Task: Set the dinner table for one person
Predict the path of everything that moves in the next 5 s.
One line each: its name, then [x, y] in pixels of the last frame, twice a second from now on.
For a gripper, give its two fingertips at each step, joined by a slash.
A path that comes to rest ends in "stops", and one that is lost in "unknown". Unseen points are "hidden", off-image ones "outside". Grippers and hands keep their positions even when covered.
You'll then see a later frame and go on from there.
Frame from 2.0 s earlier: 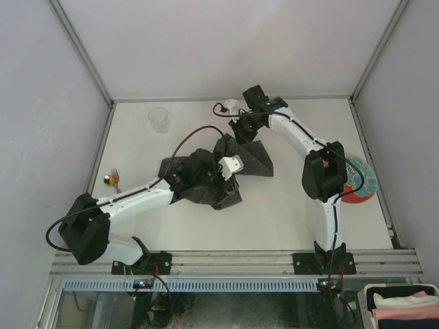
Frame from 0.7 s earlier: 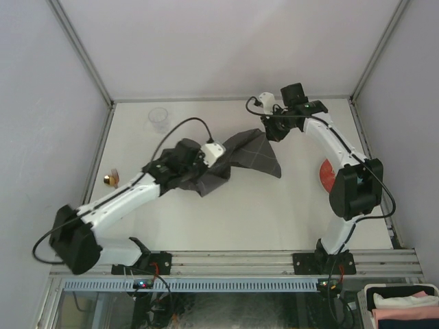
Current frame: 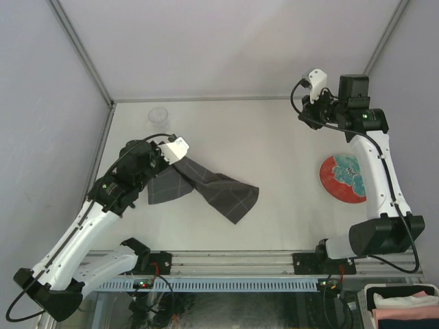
dark grey checked cloth: [200, 186] [202, 188] [202, 188] [206, 185] [209, 183] [209, 170] [209, 164] [217, 170] [207, 180] [219, 180] [226, 185]
left gripper: [165, 163]/[168, 160] [174, 162]/[177, 159] [174, 161]/[177, 158] [172, 164]/[175, 161] [170, 167]/[173, 164] [162, 153]/[164, 151] [147, 148]/[148, 145] [125, 156]/[126, 152] [115, 163]/[114, 160] [131, 164]/[130, 161] [171, 161]/[172, 158]
right gripper: [301, 119]/[305, 119] [258, 178]/[276, 183] [238, 191]/[250, 191] [238, 182]/[247, 183] [238, 173]/[243, 174] [263, 148]/[265, 150] [274, 137]/[275, 140] [292, 137]/[293, 140] [301, 136]/[302, 139] [305, 137]/[305, 140] [292, 133]/[294, 136]

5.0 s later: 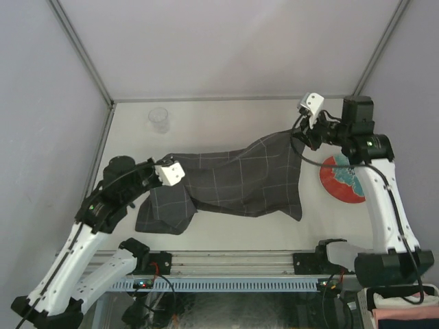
dark grey checked cloth: [226, 185] [226, 174] [226, 164] [226, 159] [226, 159] [226, 159] [228, 159] [236, 163] [243, 174] [245, 178] [245, 178]
left gripper: [171, 161]/[172, 158] [170, 152]/[177, 147] [169, 143]/[182, 136] [164, 157]/[178, 149] [155, 186]/[168, 176] [150, 199]/[165, 188] [150, 201]/[164, 191] [151, 208]/[167, 197] [157, 198]/[173, 188] [166, 191]/[180, 183] [176, 184]/[187, 179]
right gripper: [292, 133]/[294, 136] [288, 133]/[294, 138] [283, 134]/[294, 140] [279, 157]/[292, 166] [274, 194]/[290, 203] [269, 203]/[289, 210] [270, 198]/[281, 202] [281, 195]/[287, 200] [291, 201]/[304, 211] [296, 195]/[311, 208] [300, 186]/[314, 199]

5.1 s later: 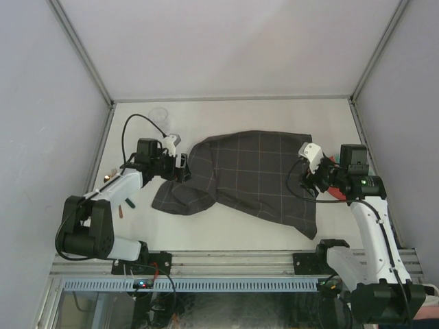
dark grey checked cloth: [245, 178] [245, 178] [245, 178] [245, 178] [245, 178] [242, 178] [238, 176] [233, 169] stops
left gripper: [179, 182]/[189, 178] [181, 181]/[192, 177] [180, 178]/[191, 173] [180, 181]/[192, 178] [180, 177]/[187, 176] [168, 167]/[172, 165] [156, 147]/[160, 146] [164, 119]/[167, 118] [167, 122]/[176, 118] [156, 134]/[168, 128] [139, 166]/[152, 157]
right gripper: [301, 184]/[315, 197] [302, 184]/[316, 197] [300, 186]/[314, 199] [300, 187]/[314, 199] [300, 189]/[314, 201] [298, 192]/[312, 204] [294, 196]/[309, 207] [291, 198]/[306, 209] [287, 200]/[303, 210] [274, 204]/[293, 214] [258, 206]/[281, 213]

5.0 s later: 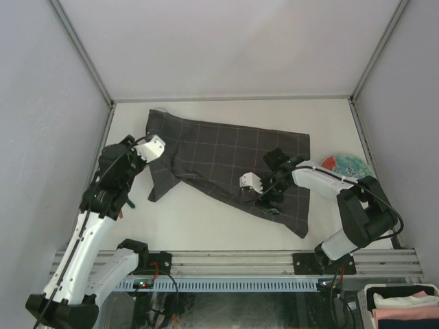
dark grey checked cloth: [233, 167] [233, 167] [231, 169] [237, 178] [243, 187] [248, 195] stops
left gripper: [137, 169]/[150, 160] [136, 184]/[149, 175] [134, 190]/[147, 181] [140, 200]/[153, 189] [146, 210]/[160, 196] [151, 217]/[165, 202] [154, 205]/[167, 196] [156, 194]/[170, 190] [158, 191]/[168, 189] [159, 192]/[165, 190] [158, 187]/[161, 185]
right gripper: [257, 206]/[280, 213] [256, 220]/[281, 223] [261, 209]/[269, 210] [262, 204]/[276, 208] [264, 200]/[282, 205] [265, 196]/[288, 203] [266, 194]/[290, 203] [268, 192]/[291, 202] [268, 193]/[291, 202] [268, 194]/[291, 202] [265, 196]/[288, 204]

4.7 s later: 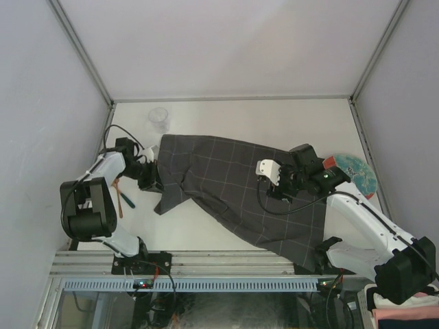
dark grey checked cloth: [248, 195] [243, 197] [239, 199] [237, 198] [237, 198] [236, 197] [233, 186] [235, 175] [238, 173] stops
left gripper: [160, 192]/[163, 190] [154, 183]/[158, 181] [147, 181]/[151, 179] [134, 190]/[141, 185] [122, 195]/[134, 182] [121, 203]/[135, 182] [121, 204]/[136, 182] [126, 208]/[142, 188] [147, 216]/[162, 195] [183, 221]/[189, 194] [199, 224]/[205, 197]
right gripper: [268, 194]/[291, 202] [263, 197]/[286, 205] [259, 202]/[283, 209] [257, 205]/[281, 212] [250, 199]/[274, 206] [245, 185]/[267, 194] [244, 168]/[264, 179] [244, 148]/[262, 160] [249, 147]/[267, 160] [259, 164]/[277, 178] [265, 168]/[284, 182]

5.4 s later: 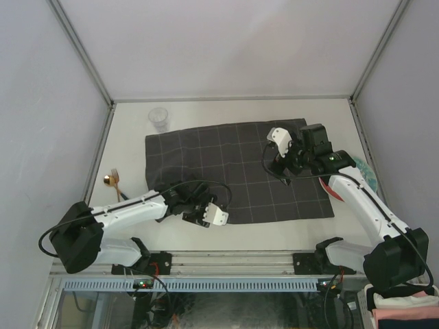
dark grey checked cloth: [238, 173] [238, 173] [238, 173] [238, 173] [238, 173] [238, 173] [234, 175] [232, 179] stops
left gripper: [208, 226]/[216, 199] [207, 227]/[214, 201] [206, 231]/[213, 204] [212, 231]/[219, 206] [219, 221]/[224, 208] [220, 216]/[222, 211] [210, 214]/[211, 211] [202, 221]/[205, 215] [191, 223]/[196, 210] [170, 211]/[178, 193] [156, 204]/[167, 192]
right gripper: [270, 170]/[288, 184] [270, 170]/[288, 184] [270, 171]/[288, 184] [270, 173]/[288, 188] [270, 175]/[289, 190] [270, 175]/[289, 190] [270, 175]/[287, 189] [267, 176]/[286, 190] [259, 172]/[278, 185] [245, 165]/[264, 177] [239, 175]/[260, 186]

